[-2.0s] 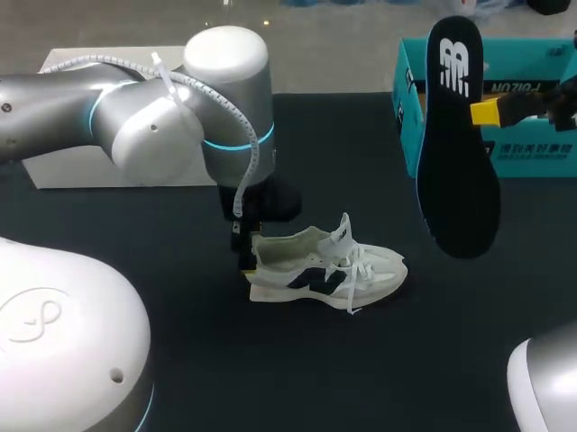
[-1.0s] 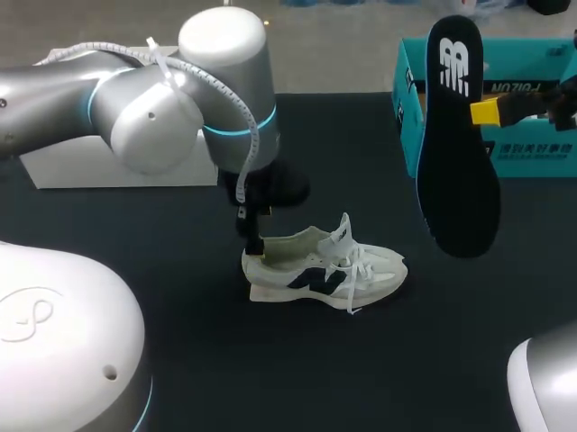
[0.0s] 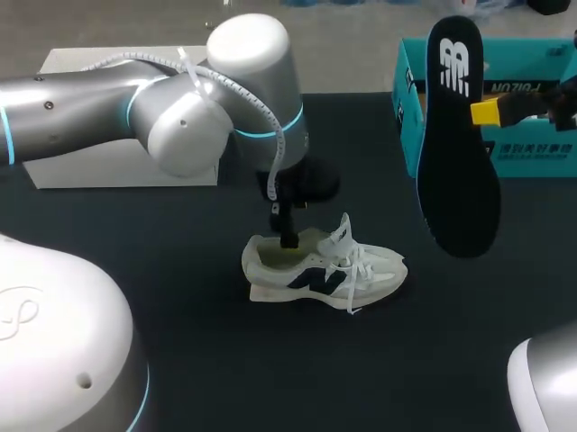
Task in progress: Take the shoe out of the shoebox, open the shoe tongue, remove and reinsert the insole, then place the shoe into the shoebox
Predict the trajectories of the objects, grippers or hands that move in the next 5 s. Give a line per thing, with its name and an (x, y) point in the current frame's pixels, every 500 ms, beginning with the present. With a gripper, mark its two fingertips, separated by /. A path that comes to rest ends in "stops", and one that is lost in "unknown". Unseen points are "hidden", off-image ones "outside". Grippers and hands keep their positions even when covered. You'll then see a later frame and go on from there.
white sneaker: (323, 269) (323, 269) (323, 269) (323, 269) (318, 270) (313, 271) (298, 274) (288, 272) (302, 269) (307, 272) (310, 274)
robot's left gripper: (300, 210)/(294, 248) (312, 216)/(308, 243) (316, 233)/(313, 250) (312, 248)/(312, 250) (312, 248)/(312, 250) (305, 242)/(303, 244) (297, 248)/(295, 249) (297, 247)/(294, 247) (310, 245)/(308, 245) (318, 250)/(315, 249) (332, 250)/(311, 242)

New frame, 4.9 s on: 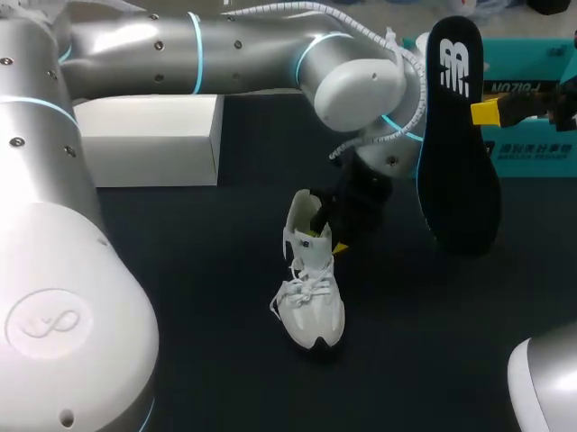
black and blue insole: (457, 142) (457, 142) (457, 142) (464, 130) (462, 120) (455, 126) (450, 141) (442, 160) (430, 184) (419, 208) (386, 197)
robot's left gripper: (329, 251)/(314, 244) (350, 236)/(306, 225) (346, 208)/(296, 206) (340, 197)/(291, 204) (331, 167)/(284, 186) (318, 146)/(280, 176) (312, 127)/(287, 164) (302, 125)/(289, 164) (300, 116)/(292, 156) (297, 135)/(291, 174) (307, 147)/(304, 186)
robot's right gripper: (473, 116)/(474, 116) (473, 116)/(474, 116) (473, 116)/(474, 116) (478, 107)/(479, 107) (482, 86)/(483, 87) (481, 85)/(481, 85) (475, 106)/(475, 106) (463, 105)/(464, 105) (461, 110)/(461, 110) (432, 169)/(432, 169) (409, 160)/(409, 161)

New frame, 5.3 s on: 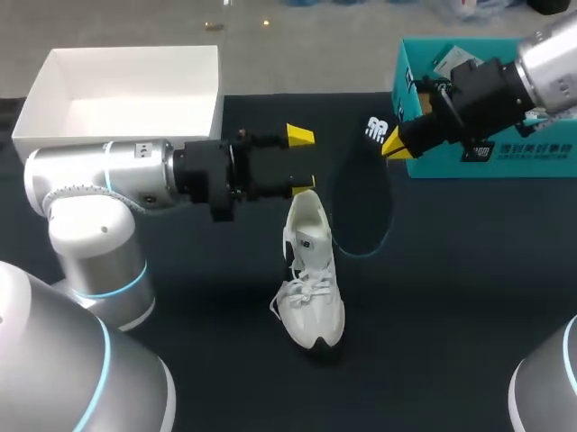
black and blue insole: (366, 190) (336, 188) (330, 191) (328, 188) (323, 181) (318, 172) (316, 170) (316, 171) (316, 171) (317, 169) (318, 166)
robot's left gripper: (313, 140)/(314, 180) (322, 146)/(323, 185) (323, 158)/(324, 187) (326, 178)/(326, 184) (323, 175)/(323, 178) (317, 164)/(317, 167) (315, 165)/(315, 167) (315, 165)/(315, 168) (315, 165)/(315, 168) (315, 165)/(315, 168) (319, 167)/(319, 171)
robot's right gripper: (385, 153)/(385, 154) (350, 150)/(351, 150) (351, 157)/(351, 157) (347, 160)/(348, 160) (355, 136)/(367, 156) (406, 142)/(417, 179) (423, 162)/(437, 195) (426, 171)/(439, 202) (433, 174)/(445, 205) stops

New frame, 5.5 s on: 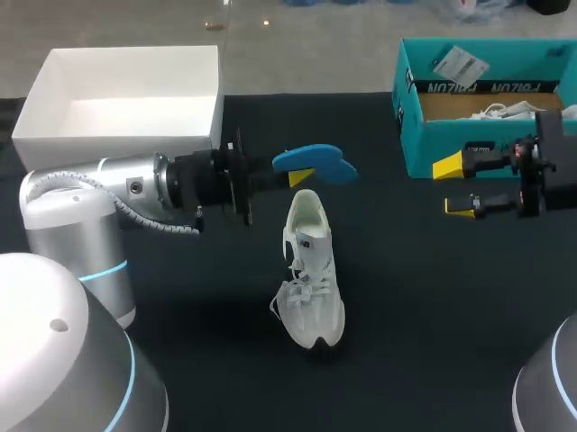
black and blue insole: (318, 164) (318, 162) (317, 161) (317, 161) (317, 161) (307, 150) (300, 151) (297, 153) (296, 159) (295, 169) (301, 178)
robot's left gripper: (313, 163)/(314, 167) (313, 161)/(313, 165) (313, 161)/(313, 165) (313, 161)/(313, 165) (313, 161)/(313, 165) (306, 157)/(307, 161) (297, 153)/(297, 155) (292, 152)/(291, 153) (294, 156)/(293, 156) (288, 157)/(287, 156) (297, 167)/(297, 165)

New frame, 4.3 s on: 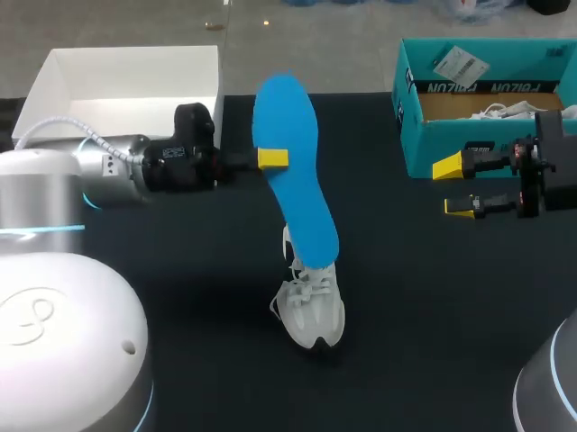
black and blue insole: (295, 168) (296, 171) (309, 188) (320, 192) stops
robot's left gripper: (288, 159)/(287, 158) (289, 159)/(288, 157) (304, 172)/(304, 170) (316, 175)/(315, 172) stops
robot's right gripper: (434, 175)/(445, 205) (434, 175)/(445, 205) (434, 175)/(445, 205) (434, 175)/(446, 205) (419, 170)/(442, 193) (392, 158)/(437, 172) (353, 157)/(411, 155) (317, 160)/(380, 150) (295, 174)/(357, 163) (290, 178)/(351, 169) (287, 178)/(349, 176)

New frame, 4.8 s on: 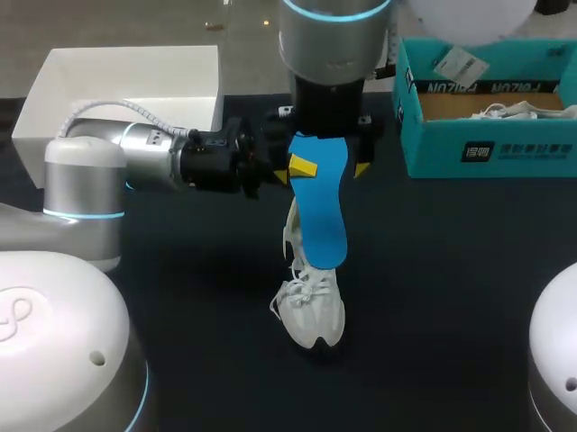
robot's right gripper: (288, 180)/(350, 173) (289, 182)/(351, 181) (291, 182)/(354, 182) (291, 182)/(353, 182) (292, 182)/(354, 182) (292, 182)/(354, 182) (311, 151)/(373, 162) (372, 148)/(429, 163) (383, 143)/(433, 164) (392, 140)/(429, 167) (387, 145)/(415, 179)

